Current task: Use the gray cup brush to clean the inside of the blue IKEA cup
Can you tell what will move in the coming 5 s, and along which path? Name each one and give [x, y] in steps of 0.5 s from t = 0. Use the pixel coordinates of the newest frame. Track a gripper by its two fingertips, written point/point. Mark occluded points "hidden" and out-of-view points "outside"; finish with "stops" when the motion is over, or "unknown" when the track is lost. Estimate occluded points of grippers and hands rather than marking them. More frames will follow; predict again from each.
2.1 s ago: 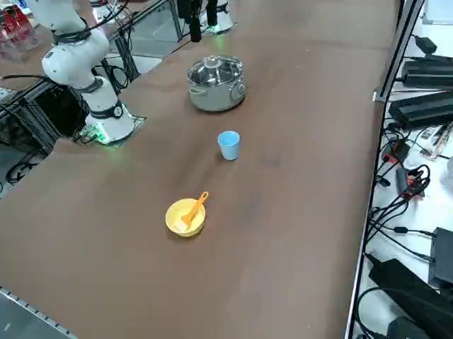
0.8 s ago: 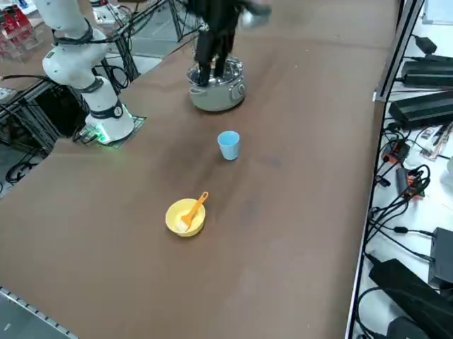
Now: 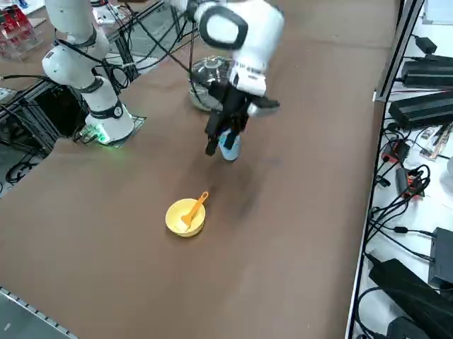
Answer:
orange brush with white bristles: [192, 213] [192, 213] [192, 213] [192, 213] [192, 213] [192, 213] [192, 213] [191, 213] [192, 210] [198, 200] [203, 189]
gripper: [209, 153]/[227, 149] [204, 172]/[220, 170] [201, 185]/[215, 185] [201, 193]/[213, 194] [201, 195]/[211, 196] [200, 198]/[208, 199] [199, 200]/[206, 201] [198, 200]/[203, 201] [201, 200]/[203, 201] [204, 200]/[205, 200] [209, 190]/[209, 190]

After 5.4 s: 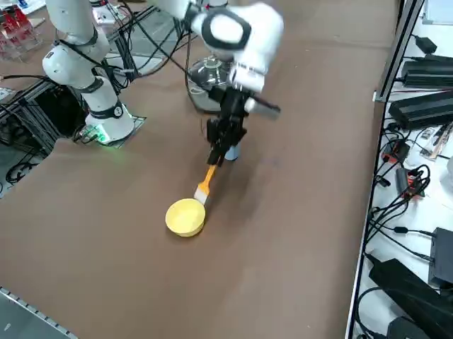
orange brush with white bristles: [207, 182] [223, 144] [235, 118] [235, 121] [235, 125] [231, 128] [228, 131] [230, 133] stops
gripper: [213, 165]/[214, 165] [227, 121]/[228, 121] [238, 100]/[239, 100] [237, 106]/[238, 106] [236, 114]/[237, 113] [230, 119]/[230, 118] [229, 120]/[229, 119] [228, 123]/[229, 123] [232, 126]/[233, 125] [234, 125]/[235, 125] [235, 122]/[236, 122]

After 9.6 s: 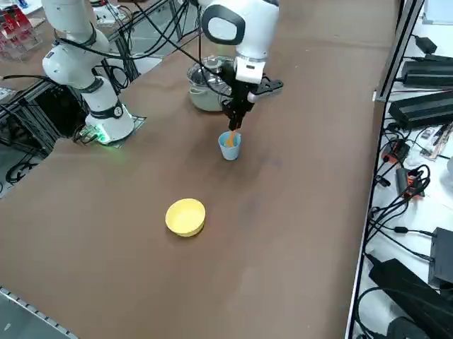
orange brush with white bristles: [231, 138] [230, 136] [230, 134] [228, 134] [228, 136] [231, 138] [230, 134] [225, 127] [218, 128] [205, 157] [192, 186]
gripper: [234, 128]/[235, 128] [238, 124]/[239, 124] [235, 123]/[236, 123] [231, 123]/[231, 123] [228, 127]/[229, 127] [233, 130]/[233, 129] [240, 126]/[240, 125] [242, 115]/[242, 115] [222, 112]/[223, 112] [208, 142]/[209, 142] [196, 175]/[197, 175]

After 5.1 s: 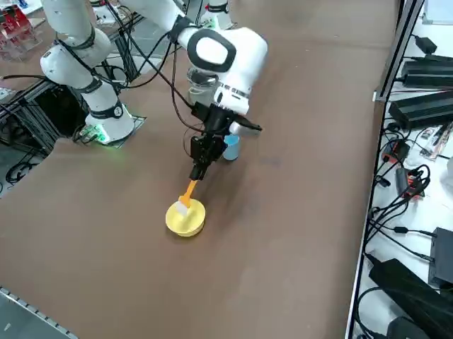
orange brush with white bristles: [188, 194] [185, 201] [187, 208] [189, 208] [192, 209] stops
gripper: [195, 178]/[196, 178] [192, 187]/[193, 187] [194, 192]/[195, 193] [193, 197]/[195, 197] [191, 196]/[200, 197] [196, 184]/[214, 185] [203, 170]/[222, 168] [210, 139]/[230, 134] [221, 92]/[241, 81] [225, 61]/[243, 44] [226, 51]/[243, 35]

